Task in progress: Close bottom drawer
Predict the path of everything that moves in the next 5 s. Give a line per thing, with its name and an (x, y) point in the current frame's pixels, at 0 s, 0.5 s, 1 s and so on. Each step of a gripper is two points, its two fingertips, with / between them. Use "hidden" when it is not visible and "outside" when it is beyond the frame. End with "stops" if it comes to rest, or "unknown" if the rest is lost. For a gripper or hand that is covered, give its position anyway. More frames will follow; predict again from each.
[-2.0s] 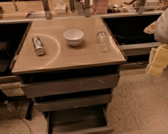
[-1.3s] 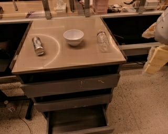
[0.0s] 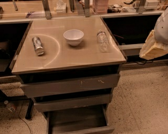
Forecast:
robot gripper with yellow fingers: (140, 53)/(141, 57) (132, 73)/(133, 76) (124, 93)/(126, 95) (116, 109)/(119, 112) (111, 120)/(113, 121) (105, 130)/(108, 131) (100, 133)/(103, 133) (97, 133)/(100, 133) (96, 133)/(98, 133) (94, 133)/(97, 133) (94, 133)/(96, 133)

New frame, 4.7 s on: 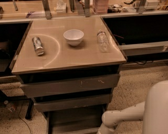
gray bottom drawer: (78, 121) (78, 121) (78, 121) (78, 121) (78, 121) (78, 121) (78, 121) (78, 121) (77, 119) (76, 117) (76, 116)

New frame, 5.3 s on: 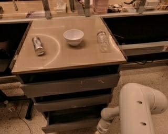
gray bottom drawer: (76, 116) (76, 116) (76, 116) (76, 116) (76, 116) (76, 116) (76, 115) (75, 111) (75, 109) stops
robot gripper with yellow fingers: (95, 133)/(97, 133) (94, 133)/(97, 133) (92, 130)/(95, 131) (90, 126)/(92, 128) (90, 125)/(92, 127) (89, 126)/(92, 128) (88, 129)/(90, 131) (86, 132)/(88, 133) (87, 131)/(89, 132) (88, 127)/(90, 129) (90, 123)/(92, 125)

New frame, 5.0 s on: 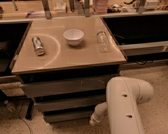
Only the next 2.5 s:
robot gripper with yellow fingers: (90, 123)/(92, 125) (89, 120)/(92, 122) (90, 117)/(92, 118) (91, 116)/(93, 117) (90, 117)/(92, 118) (86, 122)/(88, 124)

